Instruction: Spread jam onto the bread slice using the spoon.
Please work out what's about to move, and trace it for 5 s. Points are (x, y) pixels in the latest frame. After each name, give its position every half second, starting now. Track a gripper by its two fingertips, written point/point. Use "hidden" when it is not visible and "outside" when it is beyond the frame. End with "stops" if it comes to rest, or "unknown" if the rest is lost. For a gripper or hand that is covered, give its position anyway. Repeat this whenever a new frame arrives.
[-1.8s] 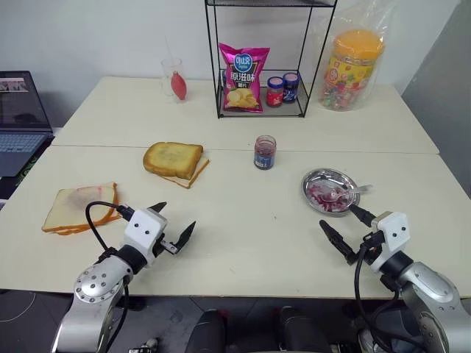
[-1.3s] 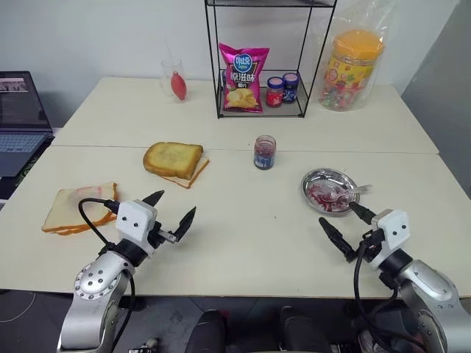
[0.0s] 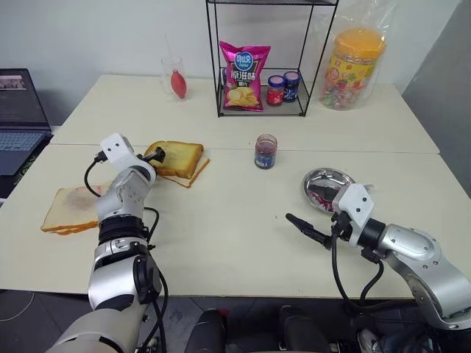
toasted bread slice: (174, 159) (174, 159) (177, 158) (191, 157) (215, 169) (225, 199) (233, 221) (233, 219) stops
left gripper: (143, 158)/(160, 149) (150, 159)/(165, 153) (157, 159)/(169, 158) (172, 151)/(178, 151) (193, 150)/(196, 154) (214, 175)/(217, 178) (229, 193)/(233, 197) (228, 185)/(236, 196) (228, 177)/(239, 194) (232, 175)/(243, 201) (244, 181)/(250, 218)
right gripper: (286, 215)/(308, 187) (285, 215)/(307, 187) (282, 209)/(305, 180) (281, 202)/(305, 172) (286, 214)/(307, 182) (290, 240)/(307, 204) (292, 261)/(306, 222) (291, 262)/(305, 223) (290, 263)/(303, 223) (308, 246)/(323, 217) (352, 204)/(373, 201)

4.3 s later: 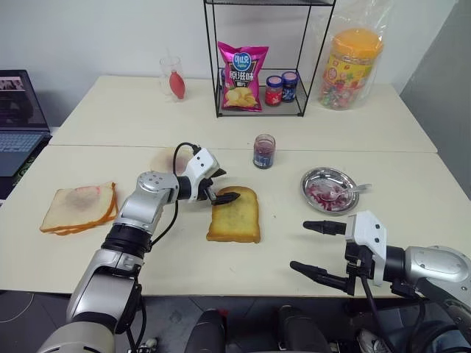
metal spoon: (347, 193) (345, 192) (344, 191) (343, 190) (343, 189) (343, 188) (350, 162) (296, 120) (267, 122) (263, 136) (263, 141)
left gripper: (227, 172)/(241, 195) (239, 178)/(248, 211) (252, 185)/(255, 227) (255, 189)/(257, 232) (256, 191)/(257, 234) (256, 193)/(258, 235) (235, 175)/(248, 210) (209, 153)/(232, 178) (205, 152)/(231, 174) (202, 153)/(228, 174) (200, 149)/(226, 170)
right gripper: (290, 263)/(302, 224) (334, 221)/(353, 207) (378, 179)/(403, 191) (367, 177)/(382, 188) (364, 173)/(373, 181) (360, 170)/(364, 174) (370, 137)/(373, 142) (307, 86)/(309, 91) (266, 90)/(269, 94) (259, 109)/(262, 113) (261, 114)/(264, 119)

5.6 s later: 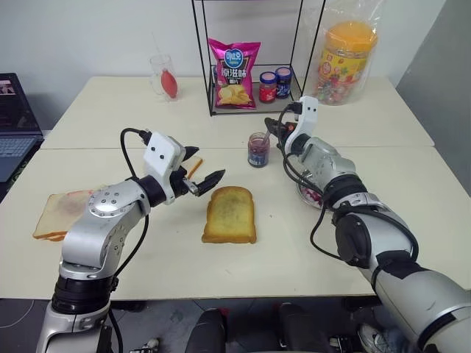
metal spoon: (263, 141) (264, 135) (266, 130) (267, 130) (269, 130) (272, 129) (273, 123) (264, 125) (240, 154) (226, 187) (222, 192)
left gripper: (199, 149)/(225, 169) (202, 150)/(227, 171) (202, 151)/(228, 172) (203, 152)/(228, 172) (204, 150)/(229, 171) (205, 147)/(230, 169) (206, 147)/(231, 169) (192, 160)/(218, 183) (161, 192)/(189, 216) (169, 218)/(194, 245) (181, 211)/(204, 239)
right gripper: (265, 118)/(268, 123) (269, 113)/(272, 118) (272, 106)/(275, 111) (275, 107)/(277, 112) (279, 107)/(282, 112) (285, 106)/(287, 111) (288, 100)/(291, 105) (279, 97)/(282, 103) (249, 121)/(252, 126) (223, 158)/(226, 162) (210, 166)/(212, 169)

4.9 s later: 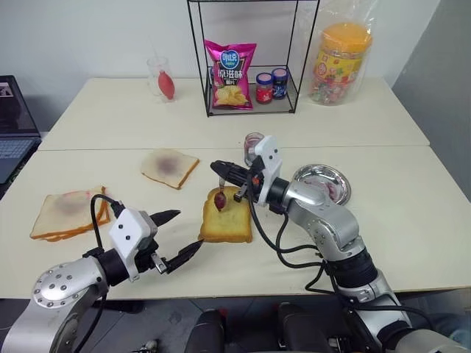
metal spoon: (222, 191) (222, 194) (224, 192) (227, 196) (229, 196) (231, 199) (233, 201) (242, 184) (236, 188) (228, 201) (227, 213)
left gripper: (181, 212)/(204, 239) (181, 210)/(204, 237) (183, 208)/(206, 235) (184, 207)/(208, 235) (183, 210)/(206, 238) (180, 212)/(201, 242) (178, 216)/(197, 247) (178, 206)/(198, 236) (180, 213)/(199, 244) (181, 216)/(200, 247) (183, 218)/(200, 249)
right gripper: (210, 164)/(213, 168) (209, 171)/(211, 174) (208, 172)/(211, 175) (211, 178)/(215, 177) (219, 176)/(222, 175) (230, 173)/(233, 176) (239, 171)/(241, 176) (250, 156)/(252, 161) (244, 160)/(246, 165) (234, 171)/(237, 176) (232, 183)/(234, 188)

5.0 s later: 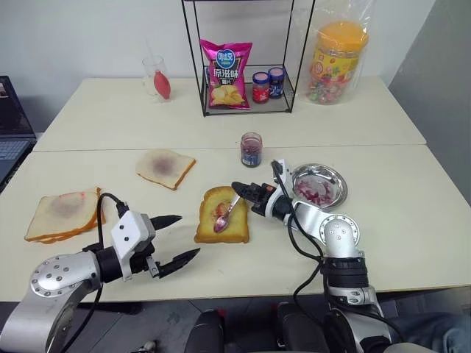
metal spoon: (227, 213) (236, 203) (244, 193) (236, 176) (310, 163) (339, 174) (336, 182) (334, 182) stops
left gripper: (183, 218)/(200, 249) (182, 214)/(200, 246) (181, 211)/(199, 242) (181, 201)/(200, 232) (251, 176)/(266, 214) (286, 176)/(297, 213) (293, 173)/(305, 210) (294, 171)/(305, 207) (252, 178)/(265, 213) (199, 189)/(214, 223) (157, 198)/(174, 230)
right gripper: (232, 183)/(234, 188) (242, 174)/(245, 178) (250, 165)/(253, 170) (244, 142)/(247, 147) (327, 133)/(330, 139) (358, 152)/(361, 157) (352, 159)/(355, 164) (348, 163)/(369, 174) (341, 180)/(365, 177) (336, 196)/(357, 180) (332, 210)/(350, 183)

